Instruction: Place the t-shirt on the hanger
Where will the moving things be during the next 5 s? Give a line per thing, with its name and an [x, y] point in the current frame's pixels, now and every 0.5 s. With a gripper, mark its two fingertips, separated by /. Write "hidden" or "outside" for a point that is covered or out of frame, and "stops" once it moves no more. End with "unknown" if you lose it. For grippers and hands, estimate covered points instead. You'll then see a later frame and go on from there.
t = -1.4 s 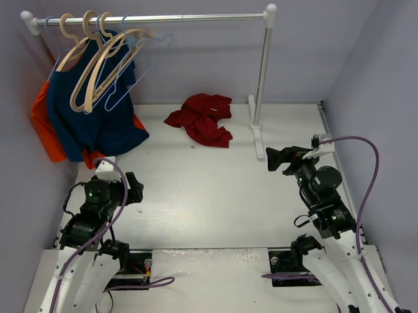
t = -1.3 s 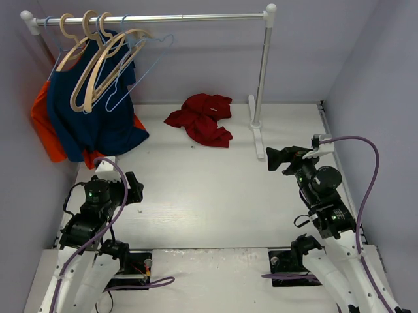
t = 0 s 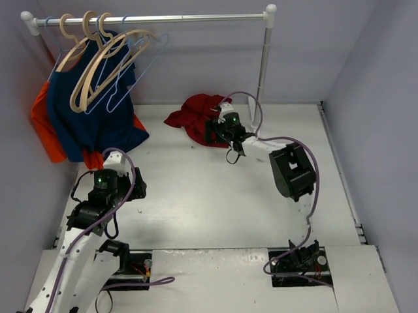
dark red t-shirt: [201, 120] [200, 143] [199, 167] [197, 190] [197, 193] [197, 193] [197, 192] [197, 192] [199, 181] [200, 168] [200, 167]
robot's left gripper: [127, 187]/[145, 184] [127, 186]/[145, 184] [140, 189]/[155, 187] [181, 178]/[194, 183] [190, 171]/[200, 177] [193, 174]/[193, 174] [190, 177]/[190, 177] [185, 170]/[185, 170] [171, 109]/[171, 109] [151, 89]/[151, 89] [170, 177]/[170, 177]
robot's right gripper: [203, 136]/[219, 132] [203, 146]/[203, 146] [197, 203]/[210, 190] [226, 182]/[241, 177] [232, 188]/[246, 185] [230, 194]/[243, 193] [233, 185]/[242, 185] [231, 184]/[231, 184] [234, 92]/[234, 92] [231, 99]/[232, 99] [244, 162]/[244, 162]

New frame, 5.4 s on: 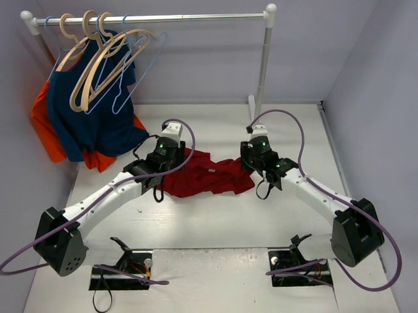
light blue wire hanger: [136, 64] [136, 64] [136, 64] [136, 64] [136, 64] [135, 64] [133, 65] [144, 71] [159, 81] [171, 136] [175, 168]
robot's left gripper: [176, 157]/[183, 158] [161, 110]/[176, 112] [104, 84]/[120, 82] [108, 91]/[122, 89] [119, 92]/[128, 91] [124, 91]/[127, 91] [128, 92]/[129, 92] [135, 88]/[135, 88] [149, 109]/[149, 110] [169, 168]/[169, 168] [159, 189]/[159, 190]
robot's right gripper: [240, 160]/[245, 159] [227, 146]/[241, 142] [228, 153]/[241, 148] [227, 157]/[240, 152] [227, 158]/[240, 153] [227, 158]/[240, 153] [227, 158]/[240, 153] [229, 158]/[242, 153] [231, 158]/[245, 153] [233, 163]/[245, 160] [227, 174]/[239, 170]

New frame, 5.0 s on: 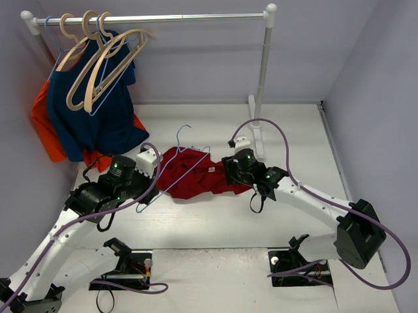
dark red t-shirt: [199, 173] [199, 172] [200, 172] [202, 172] [212, 168] [221, 162] [229, 158] [229, 160] [229, 159] [230, 161] [230, 163]
light blue wire hanger: [174, 169] [176, 175] [182, 178] [191, 173] [203, 160] [212, 151] [219, 147] stops
robot's left gripper: [159, 191]/[159, 191] [158, 198]/[158, 198] [162, 201]/[163, 201] [171, 194]/[172, 194] [187, 187]/[187, 187] [199, 163]/[199, 164] [199, 168]/[199, 168] [201, 171]/[201, 171] stops
robot's right gripper: [227, 175]/[239, 171] [237, 167]/[237, 166] [235, 164]/[235, 164] [233, 160]/[233, 160] [220, 151]/[220, 151] [212, 124]/[212, 124] [209, 145]/[211, 143] [218, 142]/[228, 133] [247, 128]/[257, 117] [232, 135]/[236, 123] [229, 132]/[230, 131]

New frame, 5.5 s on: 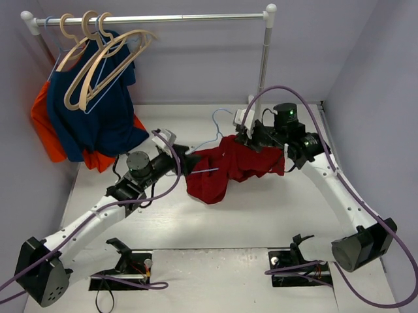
dark red t-shirt: [231, 166] [229, 165] [229, 164] [229, 164] [227, 164] [221, 160] [215, 154] [211, 148] [207, 143] [210, 150] [212, 157]
light blue wire hanger: [220, 151] [220, 141] [220, 138] [220, 138] [217, 142] [216, 141] [216, 138] [212, 134] [208, 124] [211, 128] [214, 132]
robot's left gripper: [191, 148]/[200, 155] [171, 149]/[184, 146] [193, 162]/[205, 158] [207, 160]/[209, 159] [200, 158]/[200, 158] [173, 136]/[173, 136] [159, 120]/[159, 120] [172, 120]/[172, 120] [176, 84]/[176, 84] [183, 110]/[183, 110] [190, 132]/[193, 133]
robot's right gripper: [233, 139]/[234, 138] [235, 130]/[236, 129] [234, 131]/[234, 130] [234, 132]/[235, 131] [237, 133]/[238, 132] [238, 138]/[238, 137] [238, 138]/[239, 137] [233, 136]/[233, 135] [218, 92]/[219, 91] [223, 118]/[224, 117] [225, 129]/[226, 129]

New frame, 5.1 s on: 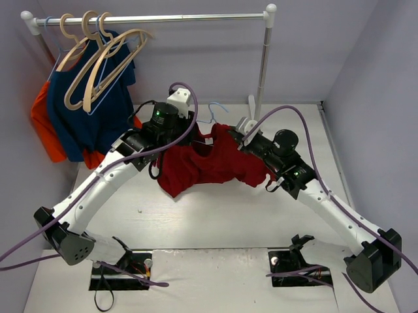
dark red t-shirt: [212, 158] [213, 160] [214, 162] [214, 163] [213, 163] [213, 163] [213, 163] [211, 163] [206, 156] [196, 145] [185, 128]
light blue wire hanger: [214, 133] [215, 136] [215, 141] [214, 143] [214, 143] [214, 143] [214, 143] [214, 142] [209, 131] [200, 110] [186, 79]
robot's left gripper: [189, 131]/[195, 133] [168, 110]/[179, 116] [170, 131]/[177, 140] [170, 140]/[175, 149] [178, 142]/[179, 144] [182, 144]/[183, 147] [184, 144]/[184, 147] [186, 142]/[186, 145] [186, 144]/[186, 144] [180, 131]/[180, 132] [153, 81]/[154, 82]
robot's right gripper: [226, 128]/[227, 127] [230, 130]/[230, 129] [228, 135]/[228, 134] [226, 136]/[227, 135] [226, 136]/[227, 135] [226, 136]/[226, 135] [226, 136]/[226, 135] [225, 136]/[226, 135] [228, 135]/[230, 130] [234, 136]/[244, 118] [249, 124]/[266, 106]

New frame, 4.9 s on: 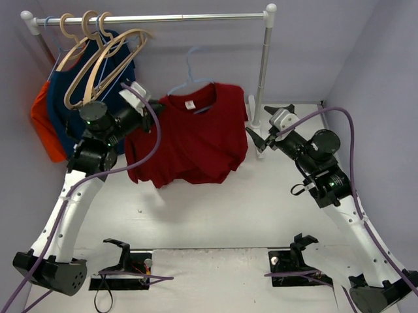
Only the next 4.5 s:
dark red t-shirt: [189, 136] [178, 126] [169, 124] [166, 120] [163, 116] stops
light blue wire hanger: [193, 95] [177, 74] [164, 67] [156, 62] [148, 59] [148, 63] stops
robot's left gripper: [164, 103]/[164, 104] [126, 55]/[127, 55] [140, 80]/[140, 80] [142, 71]/[143, 71] [136, 68]/[136, 68] [117, 66]/[135, 68] [101, 144]/[122, 145] [105, 191]/[124, 190] stops
robot's right gripper: [246, 126]/[262, 108] [251, 123]/[268, 106] [250, 122]/[267, 105] [246, 124]/[263, 107] [245, 126]/[261, 110] [246, 127]/[264, 113] [263, 135]/[290, 128] [270, 148]/[296, 143] [268, 148]/[294, 144] [267, 148]/[293, 144]

